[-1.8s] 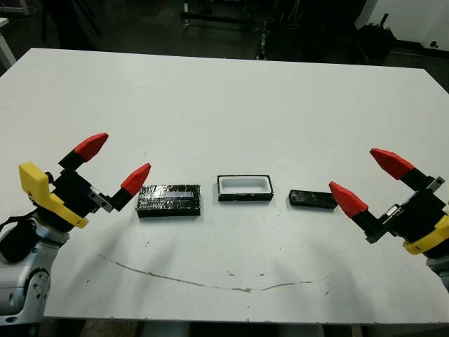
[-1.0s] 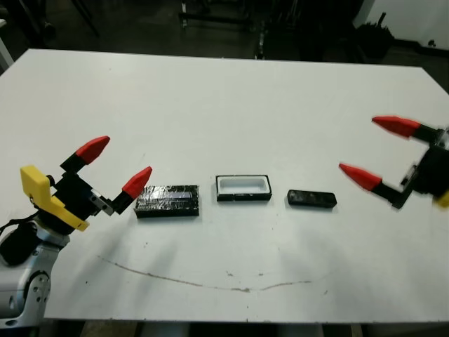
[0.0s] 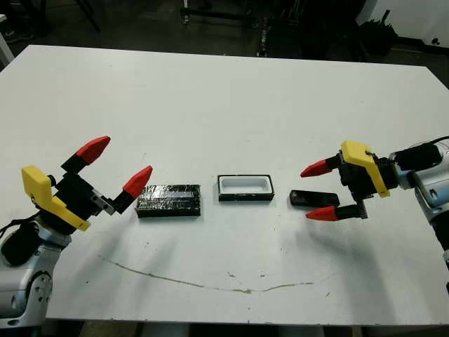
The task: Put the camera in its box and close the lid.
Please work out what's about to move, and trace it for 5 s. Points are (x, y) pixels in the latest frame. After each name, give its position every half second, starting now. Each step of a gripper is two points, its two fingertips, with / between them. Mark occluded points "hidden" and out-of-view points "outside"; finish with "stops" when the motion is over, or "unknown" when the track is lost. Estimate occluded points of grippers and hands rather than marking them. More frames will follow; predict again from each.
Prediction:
small black camera: (314, 199) (314, 199) (314, 199) (313, 196) (311, 193) (309, 189) (284, 184) (258, 180) (233, 175) (238, 177) (244, 179)
right gripper: (300, 176)/(305, 216) (300, 180)/(304, 216) (300, 185)/(302, 216) (300, 185)/(300, 211) (299, 182)/(298, 203) (299, 180)/(295, 194) (274, 175)/(271, 190) (249, 170)/(246, 185) (224, 165)/(221, 180) (229, 167)/(227, 182) (234, 170)/(232, 184)

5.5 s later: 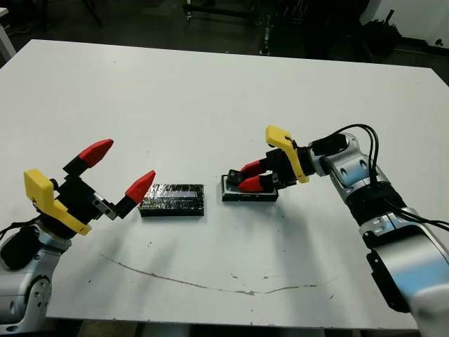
left gripper: (113, 140)/(155, 171) (113, 140)/(155, 172) (113, 140)/(155, 172) (112, 139)/(154, 170) (117, 128)/(154, 169) (158, 132)/(165, 183) (175, 148)/(171, 198) (182, 163)/(175, 210) (182, 172)/(175, 218) (178, 177)/(173, 222) (172, 183)/(170, 226)
right gripper: (239, 172)/(238, 187) (243, 177)/(244, 191) (245, 177)/(246, 201) (268, 136)/(265, 173) (326, 136)/(302, 164) (346, 182)/(325, 193) (345, 194)/(333, 198) (343, 194)/(339, 197) (344, 194)/(340, 196) stops

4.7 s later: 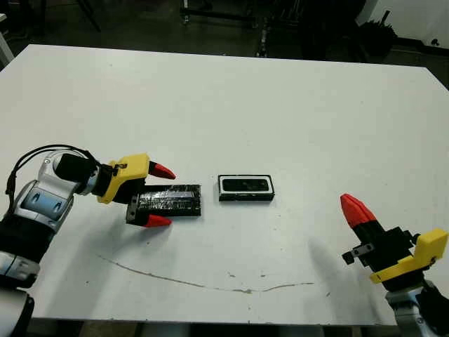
glossy black box lid: (168, 201) (168, 201) (173, 190) (177, 178) (192, 171) (203, 175) (214, 178) (222, 180) (228, 183) (234, 185) (242, 185)
left gripper: (175, 178)/(172, 222) (170, 187)/(168, 228) (170, 177)/(174, 212) (170, 166)/(179, 196) (183, 161)/(195, 188) (196, 165)/(206, 191) (206, 168)/(215, 194) (213, 171)/(222, 197) (221, 172)/(228, 200) (228, 173)/(236, 202) (237, 173)/(246, 201)

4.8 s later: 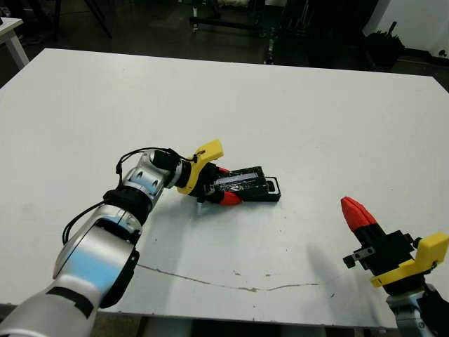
glossy black box lid: (238, 185) (248, 185) (256, 186) (256, 187) (256, 190) (255, 189) (250, 187) (246, 187) stops
left gripper: (232, 173)/(242, 201) (243, 173)/(253, 202) (252, 174)/(261, 202) (256, 174)/(264, 204) (258, 174)/(267, 210) (257, 174)/(268, 212) (249, 146)/(263, 184) (237, 105)/(257, 144) (246, 138)/(272, 160) (253, 161)/(266, 173) (253, 178)/(256, 181)
right gripper: (346, 197)/(342, 199) (349, 197)/(345, 200) (354, 198)/(350, 201) (366, 201)/(361, 204) (365, 202)/(360, 204) (362, 199)/(357, 201) (360, 198)/(355, 200) (357, 199)/(353, 202) stops

